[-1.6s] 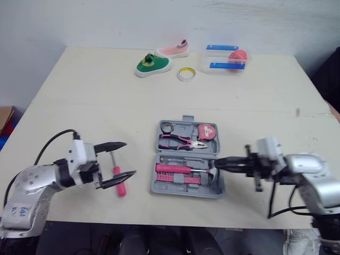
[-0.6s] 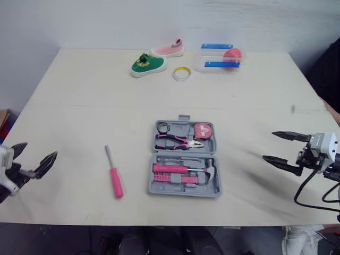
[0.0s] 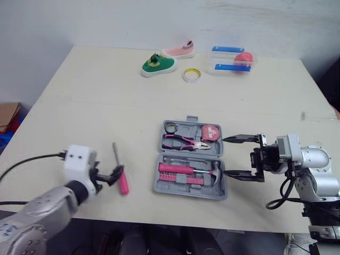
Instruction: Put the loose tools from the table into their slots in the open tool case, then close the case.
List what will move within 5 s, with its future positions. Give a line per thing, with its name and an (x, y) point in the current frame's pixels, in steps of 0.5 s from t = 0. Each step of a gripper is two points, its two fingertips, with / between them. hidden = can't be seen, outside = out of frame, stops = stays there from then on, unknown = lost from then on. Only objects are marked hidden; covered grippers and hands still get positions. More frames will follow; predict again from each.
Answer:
pink-handled screwdriver: (120, 170) (117, 162) (115, 155) (152, 160) (183, 180) (188, 184) (191, 187) (192, 190) (192, 190) (190, 191) (189, 193)
left gripper: (120, 167)/(124, 167) (116, 164)/(121, 166) (112, 161)/(117, 164) (144, 161)/(146, 170) (173, 175)/(170, 187) (179, 179)/(177, 190) (185, 183)/(185, 191) (191, 185)/(191, 189) (193, 185)/(193, 188) (187, 180)/(186, 184) (165, 161)/(164, 163)
right gripper: (222, 140)/(223, 172) (220, 141)/(222, 175) (219, 143)/(221, 178) (238, 149)/(237, 182) (247, 159)/(245, 191) (246, 161)/(241, 193) (246, 160)/(240, 191) (247, 162)/(241, 192) (248, 164)/(241, 193) (252, 157)/(241, 181) (248, 151)/(240, 163)

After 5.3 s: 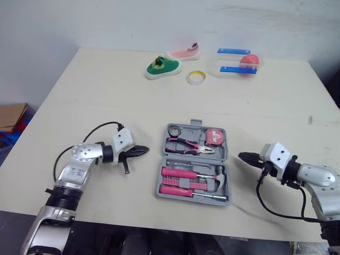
pink-handled screwdriver: (190, 193) (189, 192) (188, 191) (187, 190) (186, 189) (185, 187) (183, 185) (187, 180) (188, 181) hidden hidden
grey plastic tool case: (194, 165) (193, 163) (191, 162) (190, 161) (190, 160) (188, 158) (187, 156) (191, 155) (194, 164) (193, 168) (193, 168)
left gripper: (149, 148)/(149, 150) (146, 140)/(150, 147) (143, 133)/(152, 143) (140, 125)/(154, 140) (152, 134)/(161, 139) (159, 136)/(163, 137) (160, 133)/(160, 136) (159, 136)/(159, 139) (149, 139)/(154, 148) (124, 133)/(131, 143) (158, 130)/(159, 134)
right gripper: (239, 154)/(239, 156) (240, 150)/(236, 155) (242, 146)/(233, 154) (244, 141)/(230, 153) (225, 140)/(219, 146) (215, 138)/(212, 140) (216, 135)/(213, 138) (224, 136)/(221, 139) (235, 154)/(227, 163) (252, 174)/(245, 183) (226, 194)/(224, 198)

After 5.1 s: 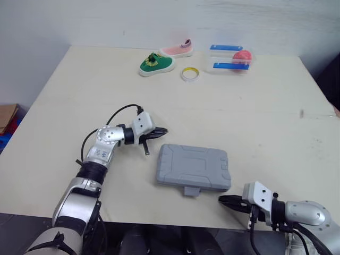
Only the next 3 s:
grey plastic tool case: (193, 168) (192, 163) (193, 157) (192, 157) (189, 157) (186, 157) (185, 158)
left gripper: (167, 130)/(167, 132) (163, 145)/(163, 147) (168, 147)/(168, 148) (207, 151)/(207, 153) (206, 155)/(206, 157) (195, 148)/(196, 154) (168, 123)/(171, 139)
right gripper: (219, 198)/(218, 200) (211, 179)/(211, 181) (218, 165)/(217, 167) (221, 176)/(220, 179) (210, 169)/(210, 171) (215, 161)/(213, 167) (243, 153)/(236, 169)

